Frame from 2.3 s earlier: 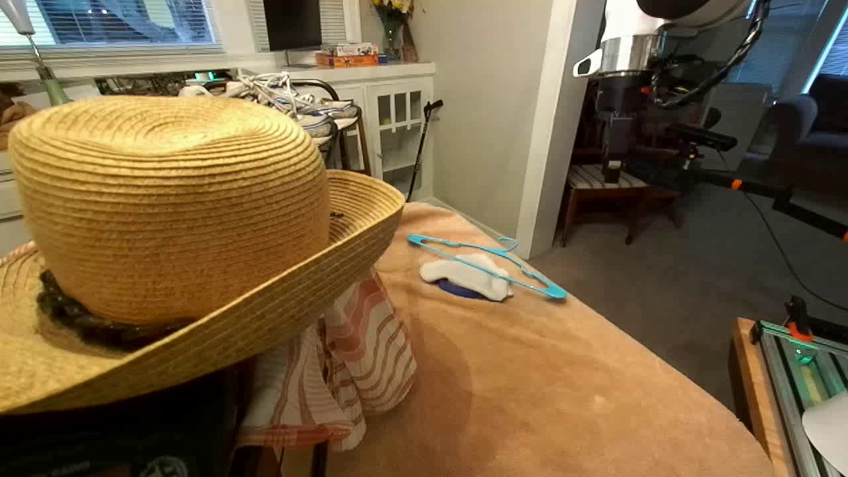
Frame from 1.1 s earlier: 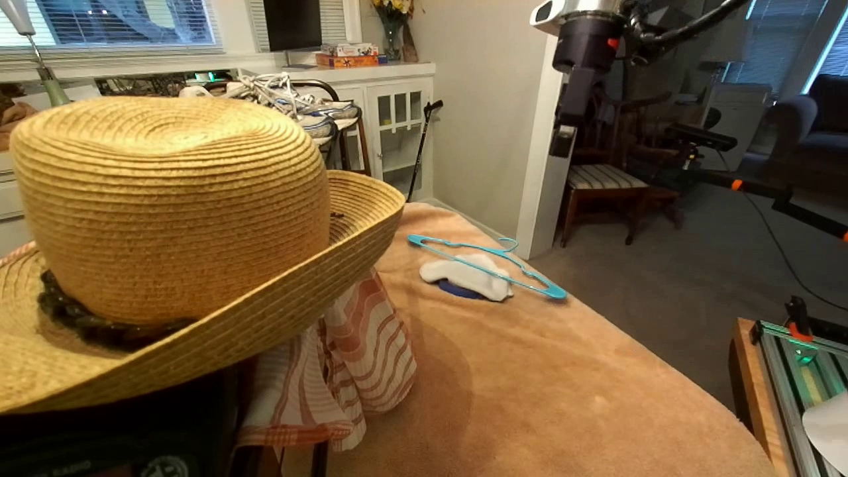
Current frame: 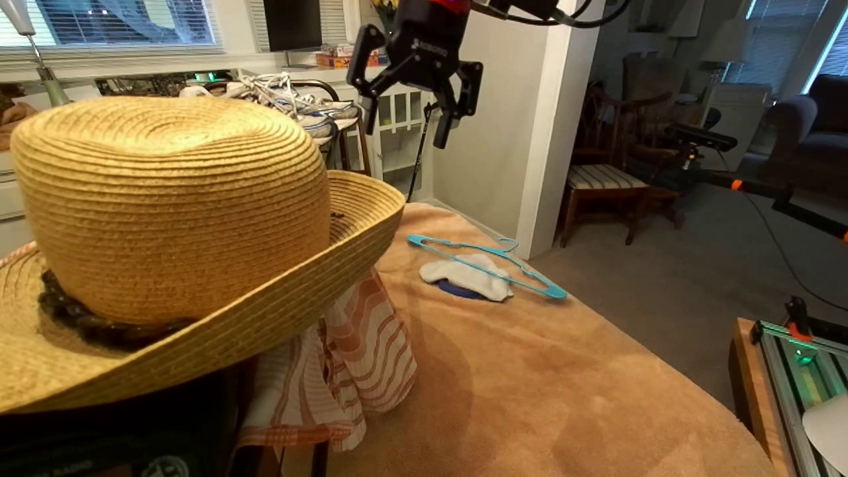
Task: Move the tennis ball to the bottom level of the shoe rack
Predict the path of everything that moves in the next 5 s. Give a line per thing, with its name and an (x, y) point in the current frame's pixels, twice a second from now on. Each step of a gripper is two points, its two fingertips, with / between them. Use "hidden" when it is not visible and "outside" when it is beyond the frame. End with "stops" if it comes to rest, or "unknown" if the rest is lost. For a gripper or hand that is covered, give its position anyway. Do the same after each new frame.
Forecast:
yellow tennis ball: hidden hidden hidden hidden hidden hidden hidden hidden hidden (399, 133) (402, 160)
gripper: (436, 147)/(371, 135) (367, 141)/(292, 121) (363, 141)/(288, 120) (360, 155)/(286, 137) (334, 166)/(258, 149) (318, 178)/(244, 163) (306, 194)/(244, 183) (293, 188)/(241, 178) (336, 122)/(289, 110) (399, 123)/(360, 110) (430, 168)/(398, 153)

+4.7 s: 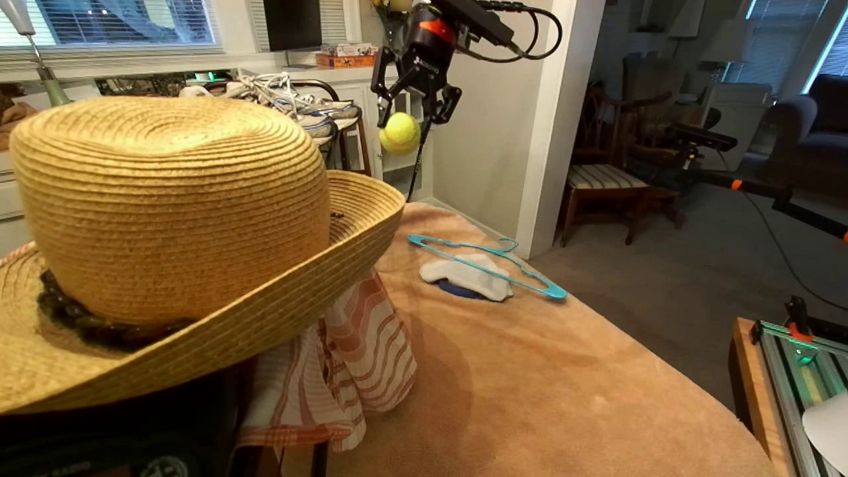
yellow tennis ball: (399, 133) (405, 183) (392, 219) hidden hidden hidden hidden hidden hidden hidden hidden
gripper: (419, 144)/(384, 130) (432, 191)/(399, 178) (405, 232)/(373, 221) (378, 236)/(354, 221) (373, 235)/(350, 219) (354, 242)/(337, 227) (340, 243)/(328, 229) (320, 255)/(310, 240) (299, 258)/(291, 241) (301, 247)/(290, 223) (349, 222)/(329, 204)

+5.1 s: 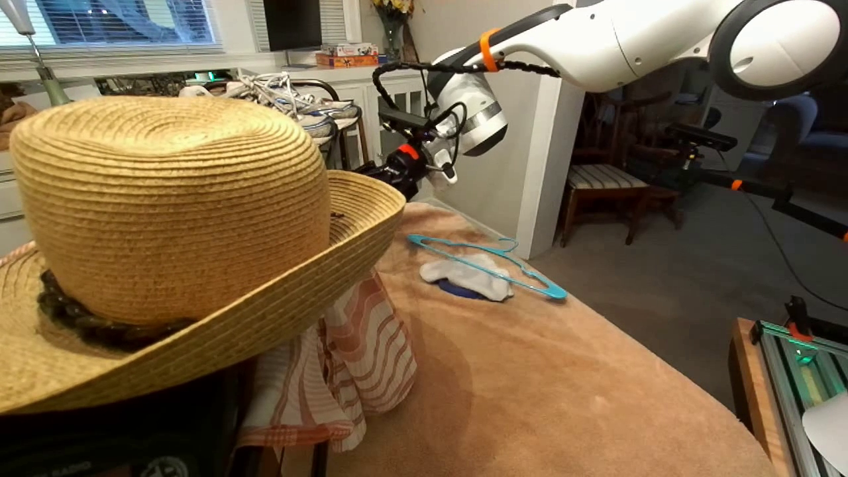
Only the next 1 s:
gripper: (365, 216)/(340, 200) (433, 158)/(389, 149) (495, 95)/(435, 93)

